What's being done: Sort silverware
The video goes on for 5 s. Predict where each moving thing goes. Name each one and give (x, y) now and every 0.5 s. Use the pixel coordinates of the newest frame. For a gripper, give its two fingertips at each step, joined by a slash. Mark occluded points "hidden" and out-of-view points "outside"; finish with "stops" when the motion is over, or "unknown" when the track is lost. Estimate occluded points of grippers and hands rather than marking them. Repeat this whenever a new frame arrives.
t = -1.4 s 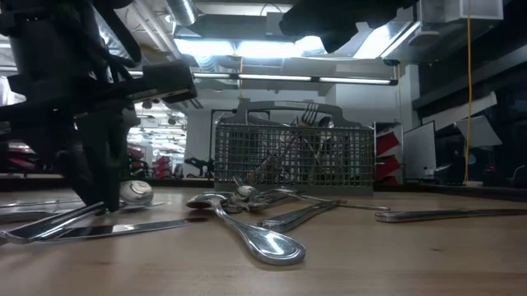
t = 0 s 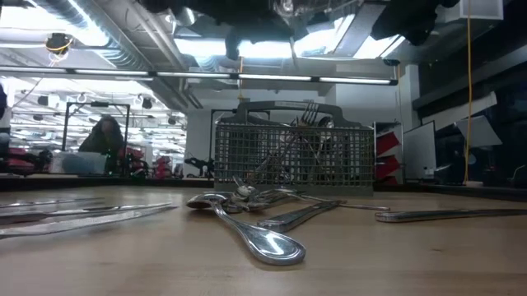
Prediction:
silver spoon: (290, 29) (300, 52) (309, 75) (315, 94) (312, 111) (305, 143) stops
robot's left gripper: (293, 32)/(293, 32) (302, 56)/(302, 56) (315, 96)/(315, 96) (321, 107)/(322, 107) (318, 113)/(321, 112) (314, 97)/(320, 93) (291, 69)/(296, 63) (227, 40)/(226, 26) (187, 78)/(186, 64) (197, 89)/(197, 74) (243, 97)/(244, 79)
robot's right gripper: (378, 26)/(377, 32) (371, 29)/(370, 34) (369, 30)/(369, 34) (369, 30)/(369, 35) (370, 30)/(369, 35) (370, 30)/(369, 34) (403, 23)/(400, 30) (441, 78)/(432, 84) (465, 170)/(439, 167) (489, 224)/(455, 216) (494, 228)/(463, 221)

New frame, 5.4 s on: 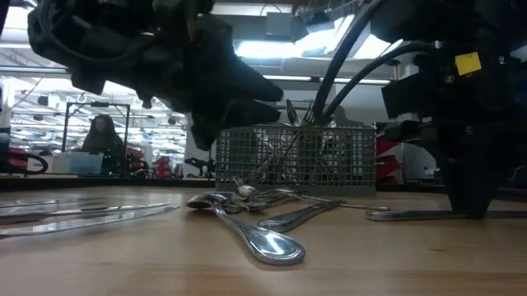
silver table knife: (452, 215) (451, 215) (449, 198) (434, 174) (410, 146) (385, 119) (374, 108) (372, 108) (367, 120) (366, 136) (365, 142)
robot's left gripper: (279, 118)/(281, 101) (286, 116)/(288, 99) (286, 116)/(288, 99) (286, 116)/(288, 100) (277, 110)/(279, 96) (254, 119)/(256, 109) (255, 125)/(257, 117) stops
robot's right gripper: (484, 226)/(477, 224) (486, 226)/(475, 224) (473, 201)/(462, 200) (472, 152)/(463, 151) (418, 106)/(413, 105) (392, 107)/(388, 106) (384, 98)/(380, 96) (385, 93)/(382, 92) (379, 104)/(375, 103) (378, 117)/(371, 117) (374, 112)/(366, 110)

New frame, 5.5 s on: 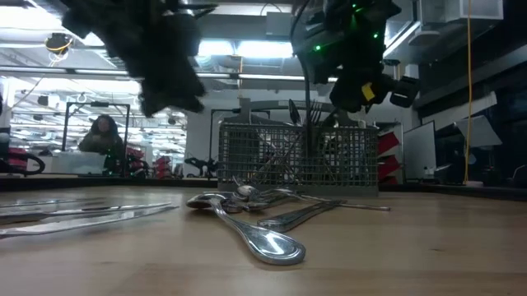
silver fork: hidden hidden hidden hidden hidden hidden hidden hidden (88, 111) (197, 65) (238, 69)
robot's left gripper: (200, 111)/(201, 97) (85, 99)/(88, 77) outside outside outside outside outside outside (91, 115)/(92, 114) (234, 37)/(234, 36) (232, 59)/(232, 59)
robot's right gripper: (371, 108)/(363, 105) (384, 117)/(375, 112) (399, 143)/(389, 139) (375, 148)/(365, 144) (367, 148)/(358, 144) (365, 148)/(357, 144) (365, 148)/(356, 144) (393, 146)/(382, 143) (406, 93)/(398, 91) (395, 50)/(394, 51) (390, 99)/(391, 100)

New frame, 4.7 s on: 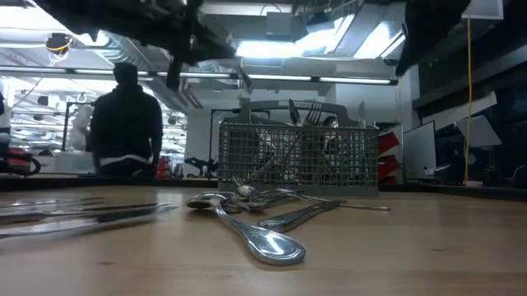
silver fork: (234, 62) (242, 73) (249, 87) (257, 103) (264, 117) (268, 125) (272, 132) (266, 135) stops
robot's left gripper: (236, 53)/(236, 53) (237, 64)/(238, 63) (264, 91)/(264, 91) (268, 110)/(270, 110) (265, 119)/(269, 118) (266, 113)/(273, 108) (264, 93)/(271, 86) (246, 92)/(252, 81) (232, 102)/(241, 82) (247, 122)/(262, 100) (230, 169)/(250, 158)
robot's right gripper: (403, 72)/(403, 73) (366, 97)/(368, 100) (356, 91)/(358, 95) (356, 92)/(358, 95) (356, 92)/(358, 95) (356, 92)/(358, 95) (347, 88)/(351, 93) (347, 92)/(351, 98) (347, 93)/(352, 98) (352, 96)/(355, 101) (356, 97)/(358, 102)

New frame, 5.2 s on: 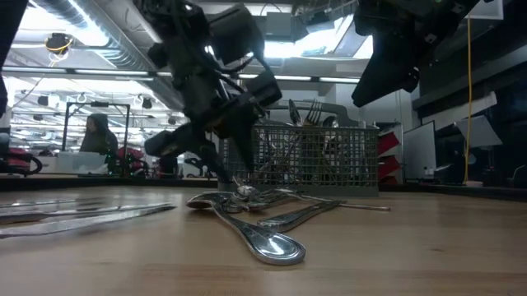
small silver spoon: (249, 196) (249, 196) (249, 196) (274, 158) (305, 111) (336, 64) (326, 52) (325, 59) (328, 76) (330, 86) (330, 87)
robot's left gripper: (229, 186)/(249, 175) (233, 195)/(253, 185) (241, 206)/(260, 197) (252, 202)/(253, 202) (289, 165)/(289, 165) (346, 51)/(346, 51) (329, 44)/(329, 43) (334, 73)/(334, 73) (334, 87)/(335, 87) stops
robot's right gripper: (356, 97)/(358, 102) (355, 97)/(357, 102) (357, 98)/(359, 103) (365, 101)/(366, 106) (378, 86)/(378, 92) (383, 49)/(383, 57) (377, 50)/(379, 56) stops

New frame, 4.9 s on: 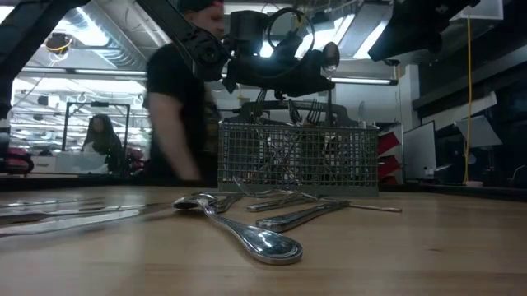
silver fork: (264, 135) (264, 135) (262, 137) (260, 142) stops
small silver spoon: (330, 86) (330, 92) (329, 113) (324, 124) (321, 134) (319, 139) stops
robot's left gripper: (335, 90)/(335, 89) (336, 92)/(336, 92) (334, 104)/(337, 103) (333, 105)/(339, 103) (332, 105)/(340, 101) (331, 88)/(339, 83) (313, 83)/(319, 75) (277, 88)/(280, 76) (209, 106)/(208, 92) (186, 126)/(183, 111) (187, 123)/(183, 107)
robot's right gripper: (373, 51)/(377, 56) (356, 70)/(362, 70) (334, 91)/(339, 92) (333, 95)/(337, 96) (338, 101)/(343, 101) (340, 97)/(344, 97) (350, 93)/(352, 96) (363, 61)/(358, 68) (342, 73)/(333, 80) (316, 130)/(304, 130) (299, 163)/(287, 160)

